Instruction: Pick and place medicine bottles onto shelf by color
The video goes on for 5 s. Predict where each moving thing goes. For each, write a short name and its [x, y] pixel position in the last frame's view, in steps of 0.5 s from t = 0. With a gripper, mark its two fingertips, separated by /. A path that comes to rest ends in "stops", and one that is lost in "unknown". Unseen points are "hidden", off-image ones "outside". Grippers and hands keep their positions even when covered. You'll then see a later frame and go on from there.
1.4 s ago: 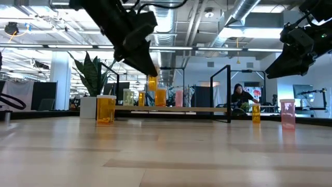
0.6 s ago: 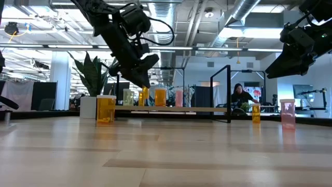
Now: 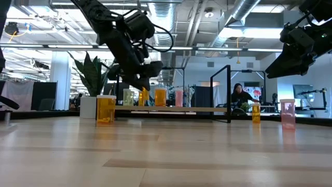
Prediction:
small amber pill bottle: [145, 92] [143, 94] [142, 96] stops
robot's left gripper: [144, 90]/[149, 90] [142, 93]/[147, 93] [138, 95]/[143, 96] [138, 96]/[143, 96] [138, 97]/[143, 97] [138, 97]/[143, 97] [139, 95]/[146, 94] [140, 86]/[147, 86] [158, 60]/[163, 56] [164, 35]/[167, 30] [165, 35]/[168, 29]

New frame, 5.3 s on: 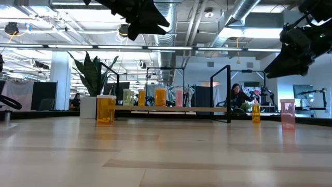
pink pill bottle: [288, 114] [288, 114] [288, 114] [288, 114] [288, 114] [288, 114] [288, 114] [288, 114] [288, 114] [288, 114] [263, 97]
robot's left gripper: [166, 33]/[169, 27] [165, 34]/[169, 28] [162, 39]/[165, 33] [160, 41]/[164, 36] [159, 42]/[163, 38] [158, 43]/[162, 39] [156, 46]/[160, 42] [156, 47]/[160, 43] stops
robot's right gripper: [264, 71]/[267, 77] [257, 63]/[263, 71] [251, 41]/[254, 55] [246, 45]/[248, 59] [267, 65]/[274, 76] [272, 84]/[281, 91] [275, 87]/[283, 94] [272, 88]/[279, 94] [282, 104]/[287, 107] [285, 108]/[287, 110] [267, 92]/[268, 96]

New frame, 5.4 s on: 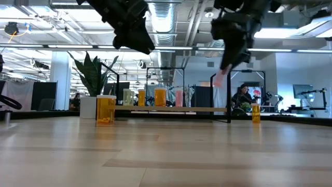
pink pill bottle: [222, 75] [198, 86] [186, 92] [182, 94] [181, 95] [181, 96] [182, 97] [194, 92] [208, 89] [219, 94] [234, 103]
robot's left gripper: [150, 53]/[154, 50] [145, 58]/[149, 55] [135, 65]/[139, 63] [135, 64]/[139, 62] [135, 64]/[139, 61] [135, 63]/[139, 60] [135, 63]/[139, 60] [135, 63]/[139, 60] [147, 56]/[151, 54] [145, 58]/[149, 56] [141, 62]/[145, 60]
robot's right gripper: [222, 69]/[224, 73] [197, 79]/[199, 81] [183, 86]/[185, 87] [182, 88]/[183, 88] [182, 89]/[182, 88] [182, 92]/[180, 91] [187, 95]/[186, 94] [197, 87]/[195, 87] [217, 84]/[215, 84] [228, 89]/[227, 89] [242, 97]/[241, 97]

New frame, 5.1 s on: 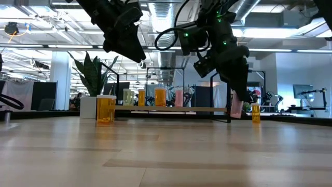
pink pill bottle: [237, 105] [232, 107] [231, 107] [239, 111] [239, 112] [236, 113] [236, 113] [236, 113] [234, 113] [232, 113] [231, 113]
robot's right gripper: [246, 98]/[244, 99] [242, 101]/[240, 102] [237, 102]/[235, 103] [251, 106]/[248, 107] [248, 107]/[246, 107] [250, 105]/[246, 106] [257, 98]/[254, 99] [249, 99]/[242, 100] [239, 99]/[231, 100] [237, 105]/[229, 106] [234, 104]/[228, 105]

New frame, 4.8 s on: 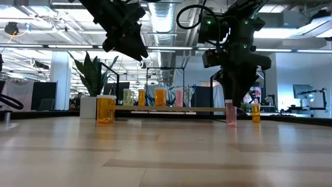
pink pill bottle: [231, 113] [232, 113] [198, 90] [187, 95] [180, 97] stops
robot's left gripper: [142, 60]/[147, 57] [142, 60]/[147, 58] [138, 64]/[142, 61] [135, 66]/[140, 63] stops
robot's right gripper: [235, 104]/[227, 105] [233, 104]/[229, 104] [199, 83]/[198, 83] [185, 87]/[185, 86] [180, 90]/[182, 90] [180, 92]/[181, 91] [180, 93]/[181, 92] [182, 89]/[183, 89] [213, 73]/[212, 74] [248, 66]/[248, 68] [252, 85]/[251, 84]

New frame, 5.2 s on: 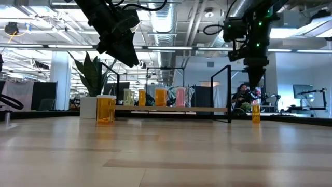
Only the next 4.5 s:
small amber pill bottle: [256, 113] [256, 113] [266, 118] [275, 119] [275, 119] [275, 119] [277, 119] [280, 120] [279, 117] [272, 97]
robot's right gripper: [251, 90]/[251, 88] [251, 99]/[258, 98] [251, 101]/[258, 100] [264, 103]/[267, 102] [268, 114]/[266, 112] [268, 116]/[267, 114] [269, 120]/[269, 119] [269, 122]/[269, 120] [265, 118]/[266, 117] [269, 105]/[270, 102]

